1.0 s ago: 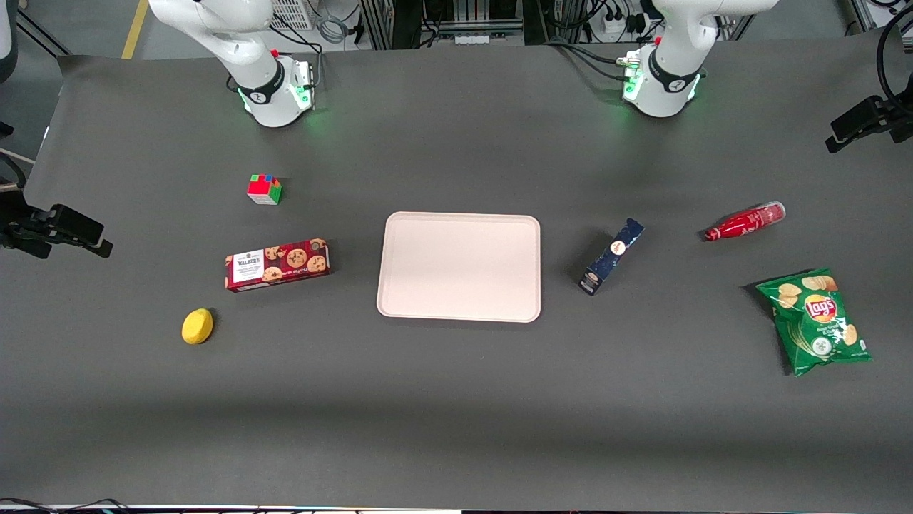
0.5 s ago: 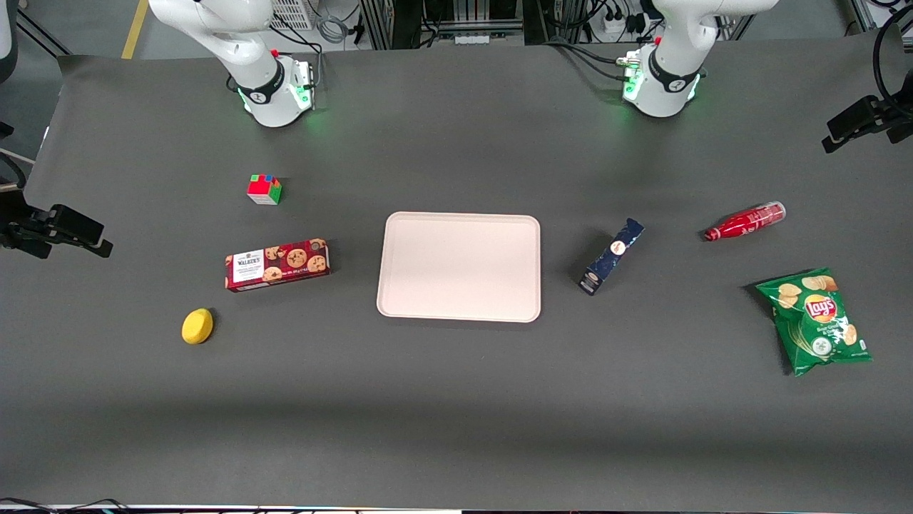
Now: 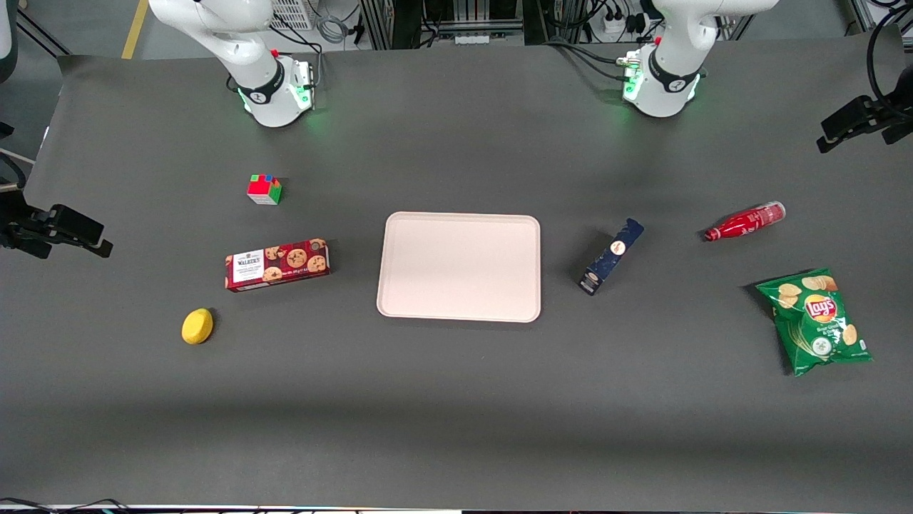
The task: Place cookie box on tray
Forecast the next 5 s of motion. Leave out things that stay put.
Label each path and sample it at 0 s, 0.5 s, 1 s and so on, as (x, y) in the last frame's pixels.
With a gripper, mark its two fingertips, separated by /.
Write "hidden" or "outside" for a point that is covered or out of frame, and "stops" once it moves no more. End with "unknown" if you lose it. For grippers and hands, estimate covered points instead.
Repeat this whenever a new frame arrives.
dark blue cookie box: (611, 257) (611, 257) (611, 257) (611, 257) (611, 257) (610, 257) (611, 256) (612, 248) (583, 225) (535, 238) (522, 257)
right gripper: (822, 151)/(889, 143) (796, 150)/(865, 146) (738, 138)/(803, 144) (609, 180)/(668, 194) (599, 237)/(642, 253) (593, 247)/(629, 262) (601, 253)/(624, 260) (604, 246)/(627, 252) (576, 225)/(601, 231) (526, 242)/(549, 246) (512, 258)/(534, 261)

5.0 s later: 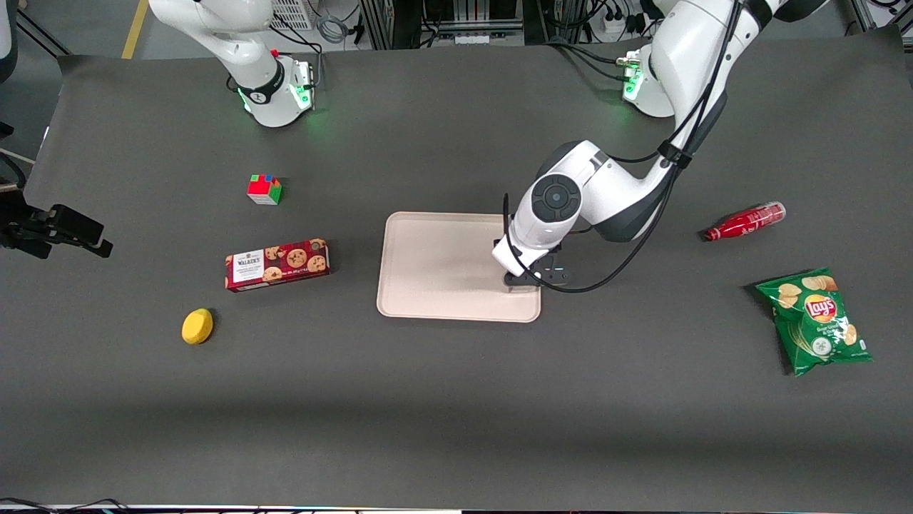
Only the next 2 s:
right gripper: (512, 258)/(534, 261) (509, 263)/(541, 266) (660, 198)/(720, 214) (823, 104)/(893, 101) (819, 120)/(886, 117)

